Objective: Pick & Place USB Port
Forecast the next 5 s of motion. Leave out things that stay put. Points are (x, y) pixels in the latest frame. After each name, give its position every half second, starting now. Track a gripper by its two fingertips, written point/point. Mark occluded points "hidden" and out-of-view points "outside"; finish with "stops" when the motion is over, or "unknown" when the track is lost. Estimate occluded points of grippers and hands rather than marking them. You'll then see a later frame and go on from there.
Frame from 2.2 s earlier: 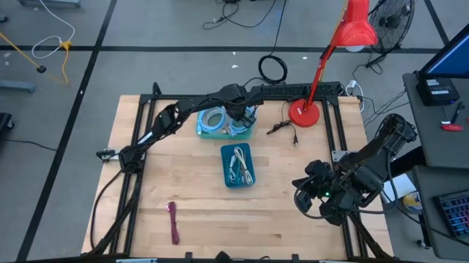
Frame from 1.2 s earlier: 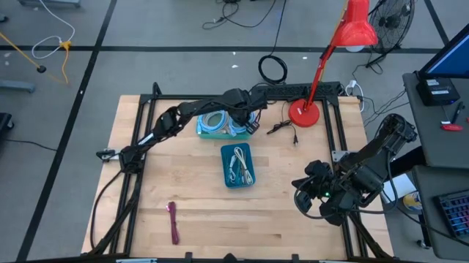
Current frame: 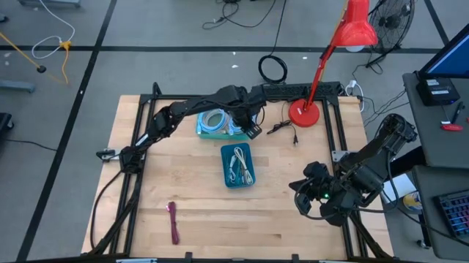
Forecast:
robot's left gripper: (246, 127)/(248, 130) (243, 119)/(248, 125) (246, 123)/(249, 127) (246, 122)/(249, 126) (244, 126)/(244, 126) (242, 125)/(243, 125) (240, 129)/(240, 129) (237, 130)/(238, 131) (234, 122)/(238, 127) (237, 120)/(242, 126) (220, 178)/(226, 185)

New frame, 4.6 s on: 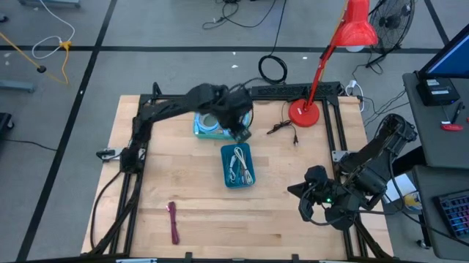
magenta USB cable: (174, 223) (174, 223) hidden (174, 223) hidden hidden hidden (234, 165) stops
robot's left gripper: (236, 126)/(241, 132) (214, 192)/(221, 199) (169, 229)/(178, 232) (166, 230)/(174, 232) (171, 231)/(178, 232) (214, 184)/(215, 184) (240, 162)/(241, 162) (235, 172)/(235, 172) (229, 170)/(235, 171) (254, 181)/(256, 182) (238, 206)/(238, 206)
robot's right gripper: (287, 189)/(287, 189) (285, 186)/(285, 186) (279, 183)/(279, 183) (277, 185)/(277, 185) stops

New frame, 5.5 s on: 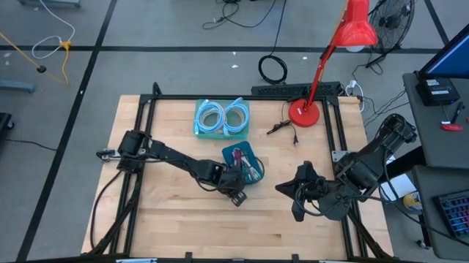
teal tray of white cables: (243, 163) (243, 163) (243, 163) (242, 162) (240, 160) (238, 157) (239, 152) (241, 148) stops
magenta USB cable: (237, 167) (238, 167) (238, 167) (238, 167) (237, 164) (235, 160) (236, 155) (238, 151) stops
robot's left gripper: (237, 193)/(237, 193) (250, 210)/(250, 210) (261, 195)/(261, 195) (253, 190)/(253, 190) (243, 184)/(243, 184) (236, 179)/(236, 179) (234, 170)/(234, 170) (238, 167)/(238, 167) (239, 163)/(239, 163) (218, 147)/(218, 147) (204, 147)/(204, 148)
robot's right gripper: (275, 187)/(275, 187) (276, 187)/(276, 187) (274, 184)/(274, 184) (277, 187)/(277, 187) (280, 190)/(280, 190) (281, 192)/(281, 192) stops

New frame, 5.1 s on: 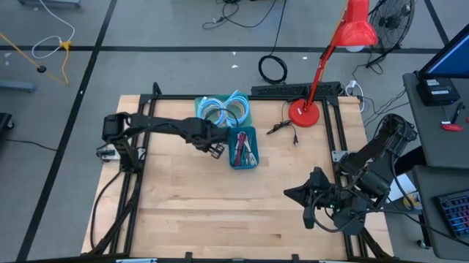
teal tray of white cables: (243, 148) (243, 148) (243, 148) (243, 148) (243, 148) (243, 148) (240, 148) (235, 148) (231, 148) stops
magenta USB cable: (239, 149) (239, 149) (239, 149) (239, 149) (239, 149) (239, 149) (236, 149) (232, 149) (227, 148) stops
robot's left gripper: (204, 145)/(204, 145) (202, 134)/(202, 134) (202, 128)/(202, 128) (201, 126)/(201, 126) (202, 127)/(202, 127) (203, 144)/(203, 144) (197, 174)/(197, 174) (193, 181)/(193, 181) (190, 183)/(190, 183) (183, 180)/(183, 180) (170, 158)/(170, 158)
robot's right gripper: (284, 193)/(284, 193) (284, 191)/(284, 191) (284, 191)/(284, 191) (284, 191)/(284, 191) (283, 191)/(283, 191) (286, 166)/(286, 166) (274, 148)/(274, 148) (267, 147)/(267, 147) (247, 145)/(247, 145) (249, 145)/(249, 145) (238, 150)/(238, 150)

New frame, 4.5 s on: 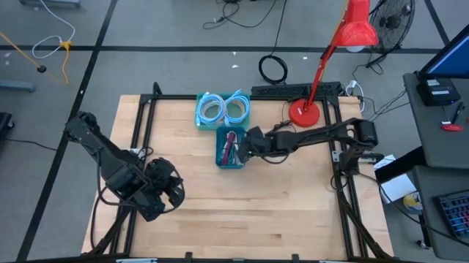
robot's left gripper: (183, 180)/(183, 180) (170, 158)/(170, 158) (167, 152)/(167, 152) (167, 154)/(167, 154) (168, 157)/(168, 157) (168, 157)/(168, 157) (168, 157)/(168, 157) (167, 154)/(167, 154) (158, 139)/(158, 139) (155, 148)/(155, 148) (172, 185)/(172, 185)
robot's right gripper: (249, 145)/(249, 145) (238, 150)/(238, 150) (265, 171)/(265, 171) (290, 173)/(290, 173) (291, 171)/(291, 171) (293, 163)/(293, 163) (292, 154)/(292, 154) stops

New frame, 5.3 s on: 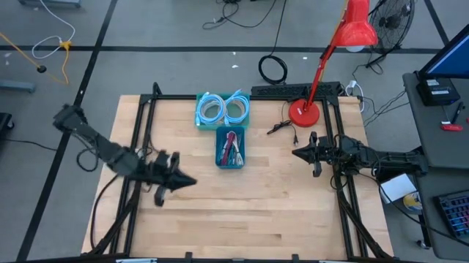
robot's left gripper: (196, 185)/(196, 185) (205, 130)/(205, 130) (202, 145)/(202, 145) (190, 152)/(190, 152) (184, 152)/(184, 152) (185, 152)/(185, 152) (185, 153)/(185, 154) (182, 159)/(182, 160) (181, 153)/(181, 154) stops

